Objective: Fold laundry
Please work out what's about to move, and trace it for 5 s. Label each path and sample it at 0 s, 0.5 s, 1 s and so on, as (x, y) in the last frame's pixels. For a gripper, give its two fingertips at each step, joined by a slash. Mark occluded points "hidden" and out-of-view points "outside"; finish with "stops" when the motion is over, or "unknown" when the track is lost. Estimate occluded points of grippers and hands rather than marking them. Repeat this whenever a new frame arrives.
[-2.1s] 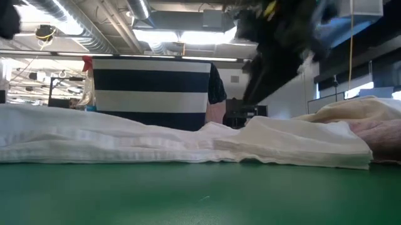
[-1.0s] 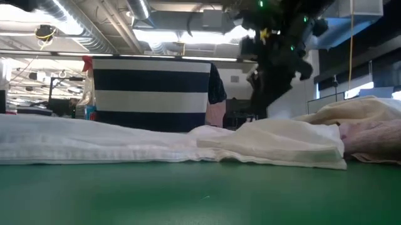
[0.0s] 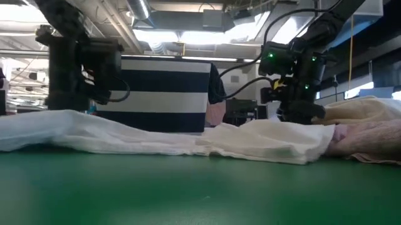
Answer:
left gripper: (68, 136)/(76, 135) (86, 140)/(93, 138) (104, 143)/(110, 141) (122, 146)/(127, 144) (158, 120)/(157, 130) (194, 94)/(187, 115) (231, 67)/(217, 101) (203, 129)/(206, 130) (187, 164)/(193, 161) (176, 172)/(183, 169) (168, 174)/(175, 171)
right gripper: (289, 137)/(297, 139) (323, 135)/(332, 137) (356, 133)/(366, 135) (390, 131)/(400, 134) (366, 117)/(390, 115) (343, 103)/(378, 97) (320, 89)/(367, 78) (320, 89)/(369, 82) (322, 95)/(370, 94) (313, 103)/(351, 105) (307, 117)/(334, 121)

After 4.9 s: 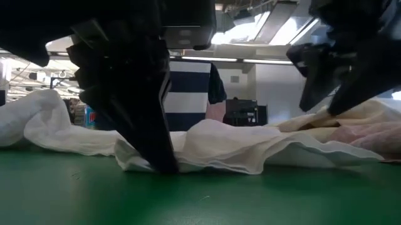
white cloth: (170, 141) (170, 141) (172, 140) (184, 139) (195, 138) (197, 141) (197, 142) (197, 143) (197, 144) (197, 144) (197, 140)
left gripper: (168, 174)/(175, 171) (168, 174)/(175, 171) (167, 174)/(174, 171) (142, 154)/(157, 155) (118, 135)/(140, 138) (172, 143)/(155, 133) (188, 155)/(172, 143) (194, 168)/(183, 155) (188, 175)/(176, 154) (190, 175)/(183, 159) (183, 167)/(192, 160)
right gripper: (304, 110)/(333, 114) (318, 145)/(341, 150) (320, 139)/(330, 141) (334, 110)/(343, 112) (348, 81)/(356, 83) (346, 91)/(353, 94) (344, 99)/(352, 102) (343, 100)/(352, 104) (343, 101)/(352, 104) (343, 101)/(352, 104) (342, 97)/(351, 101)

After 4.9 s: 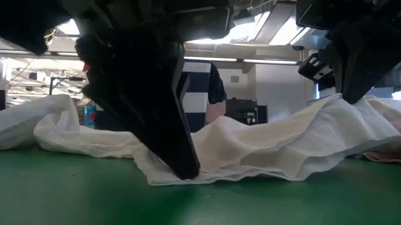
white cloth: (197, 142) (197, 130) (199, 111) (172, 141) (172, 141) (172, 141) (175, 139) (188, 122) (191, 122) (187, 153) (185, 166)
left gripper: (187, 178)/(195, 171) (169, 122)/(177, 117) (130, 63)/(139, 58) (119, 59)/(127, 54) (120, 59)/(128, 54) (122, 60)/(130, 55) (121, 61)/(129, 56) (58, 44)/(68, 39) (29, 4)/(38, 1) outside outside
right gripper: (343, 101)/(352, 104) (338, 85)/(347, 88) (351, 66)/(360, 68) (327, 88)/(349, 91) (333, 131)/(361, 139) (340, 174)/(372, 187) (355, 139)/(365, 145) outside outside outside outside

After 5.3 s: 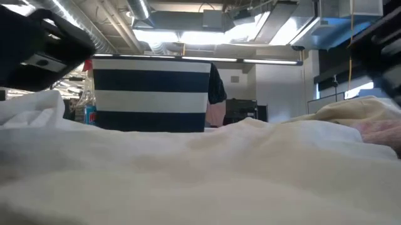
white cloth: (185, 167) (185, 167) (185, 167) (190, 138) (198, 119) (198, 126) (193, 139) (191, 144) (191, 146) (178, 140) (144, 145)
left gripper: outside (0, 176)/(2, 167) (0, 169)/(0, 162) outside (118, 59)/(128, 54) (127, 79)/(136, 75) (143, 114)/(151, 111) (110, 120)/(119, 119) (45, 108)/(55, 110) outside outside
right gripper: outside outside outside outside outside outside (332, 137)/(341, 141) (316, 122)/(323, 129) (288, 95)/(293, 108) (292, 144)/(303, 148) (260, 136)/(269, 139)

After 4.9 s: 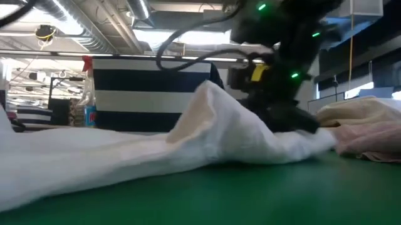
white cloth: (150, 149) (119, 130) (120, 140) (121, 135) (119, 125) (130, 134) (178, 164) (192, 139) (194, 134) (194, 134) (195, 130)
left gripper: outside (41, 41)/(53, 38) (25, 113)/(40, 109) outside outside outside (34, 142)/(49, 140) outside outside outside outside
right gripper: (266, 145)/(277, 148) (232, 102)/(238, 104) (229, 126)/(236, 128) (234, 117)/(242, 118) (238, 101)/(246, 101) (253, 131)/(261, 132) (241, 136)/(249, 137) outside outside outside outside

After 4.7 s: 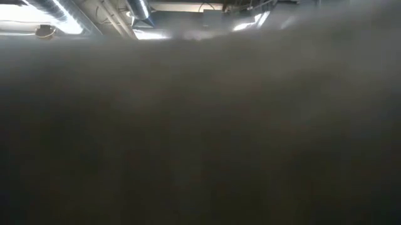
white cloth: (194, 134) (196, 127) (197, 127) (190, 154) (175, 166) (169, 141) (157, 122) (141, 129) (125, 136) (127, 147) (132, 159)
right gripper: outside outside outside outside (374, 194)/(396, 206) outside outside outside (154, 45)/(163, 43) outside outside

